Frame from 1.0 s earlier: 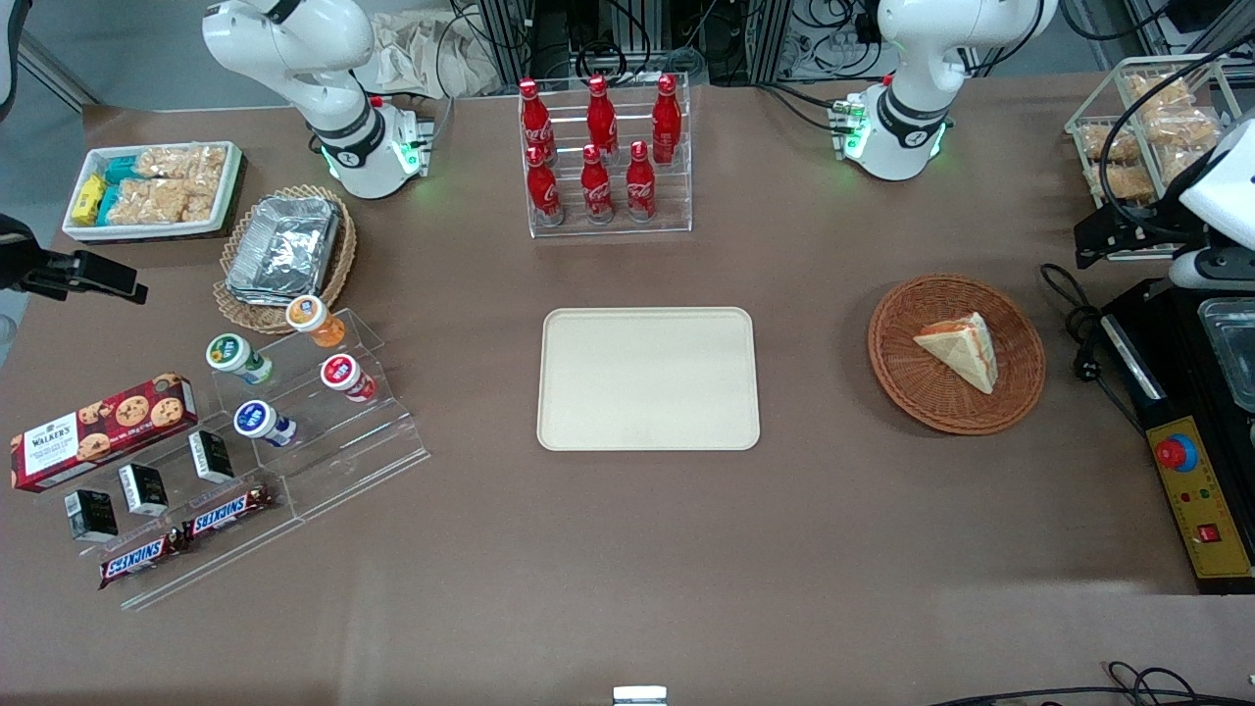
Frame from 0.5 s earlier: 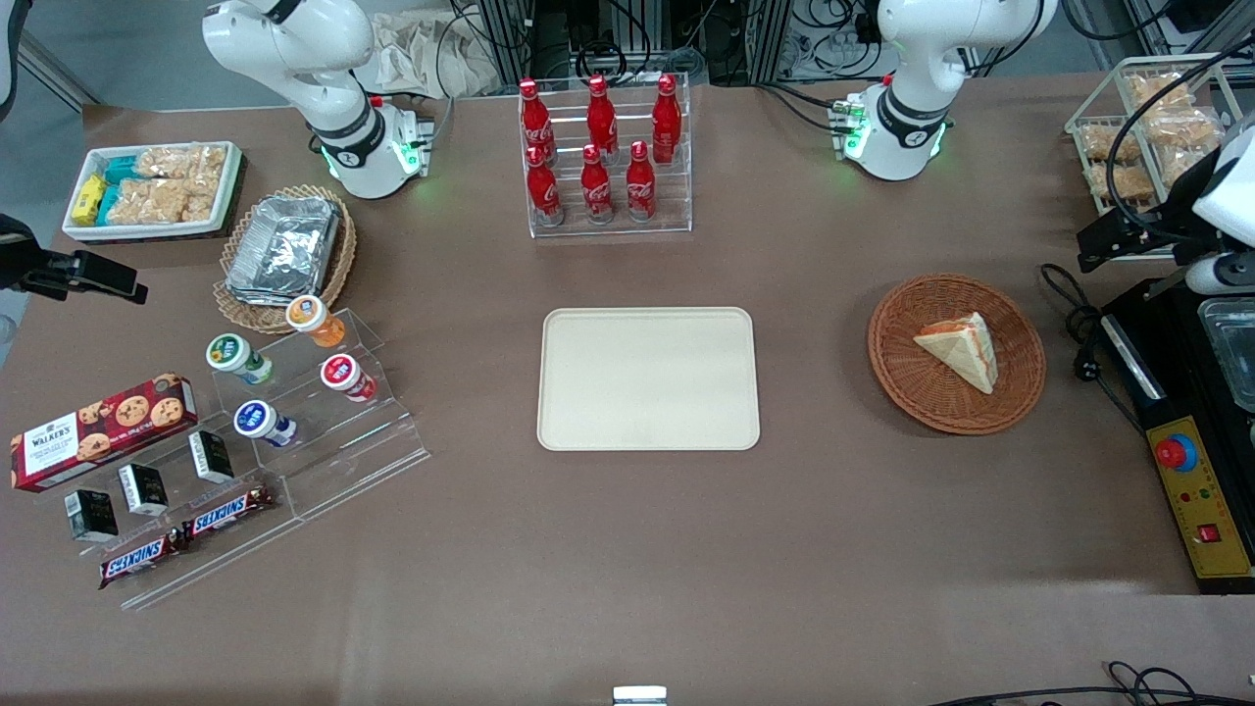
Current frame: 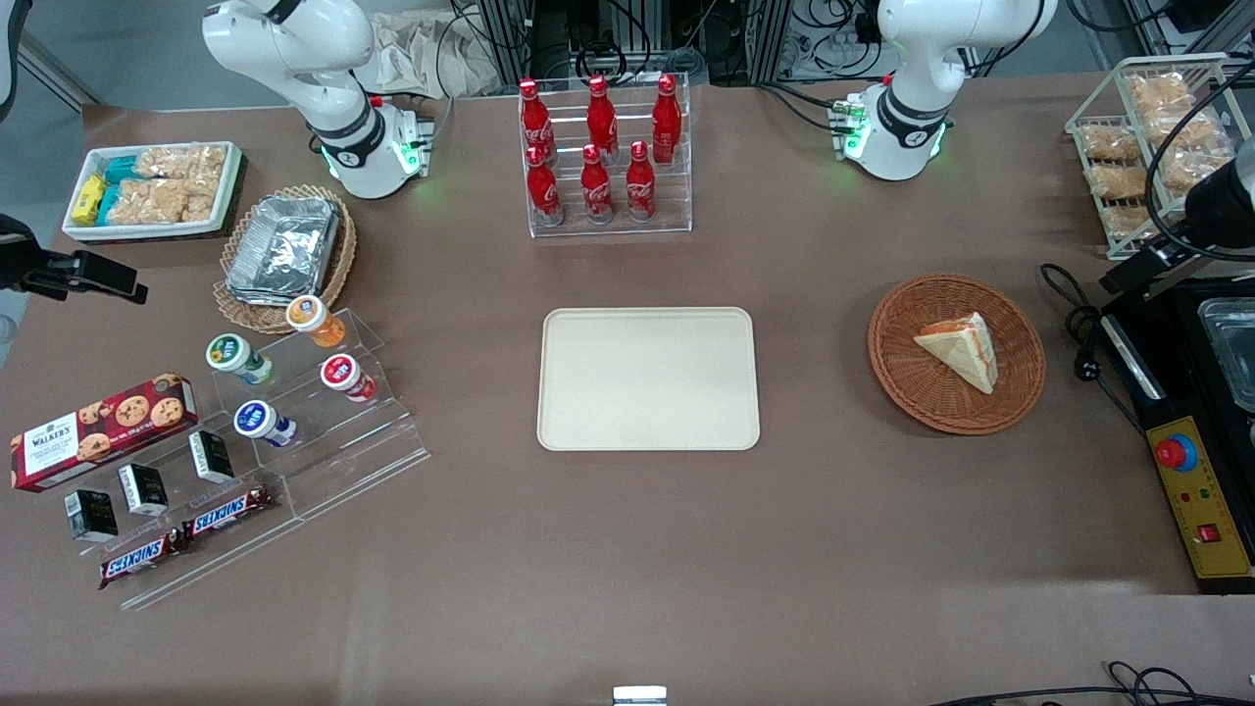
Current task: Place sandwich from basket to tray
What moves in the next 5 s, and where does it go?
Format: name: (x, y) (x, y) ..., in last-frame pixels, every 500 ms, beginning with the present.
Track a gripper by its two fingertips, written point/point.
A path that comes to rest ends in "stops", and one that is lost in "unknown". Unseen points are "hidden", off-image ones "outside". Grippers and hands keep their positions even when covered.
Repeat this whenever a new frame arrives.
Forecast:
triangular sandwich: (963, 349) (963, 349) (963, 349) (963, 349) (963, 349) (963, 349) (962, 348) (984, 334) (1014, 298) (960, 272) (804, 312)
right gripper: (1110, 294)/(1104, 278) (1047, 292)/(1051, 275) (1020, 319)/(1025, 298) (995, 346)/(1001, 323) (978, 352)/(984, 324) (963, 353)/(971, 324) (956, 350)/(964, 326) (979, 329)/(986, 311) (1007, 284)/(1011, 266) (951, 250)/(946, 232) (812, 299)/(789, 290)

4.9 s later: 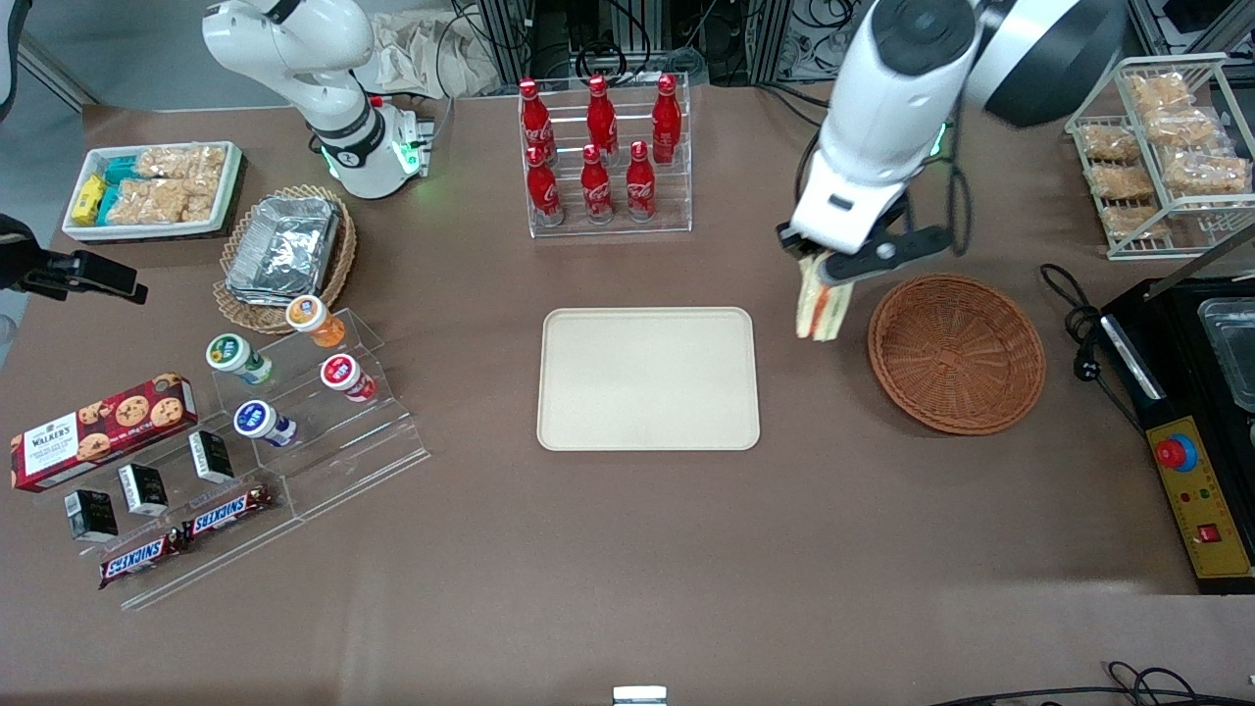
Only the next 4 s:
triangular sandwich: (822, 296) (754, 358) (729, 383) stops
right gripper: (829, 280)/(806, 269) (765, 353)/(740, 348) (742, 383)/(715, 381) (740, 390)/(713, 388) (741, 393)/(710, 391) (745, 395)/(705, 392) (776, 386)/(739, 378) (908, 342)/(884, 328) (1040, 299)/(1029, 278)

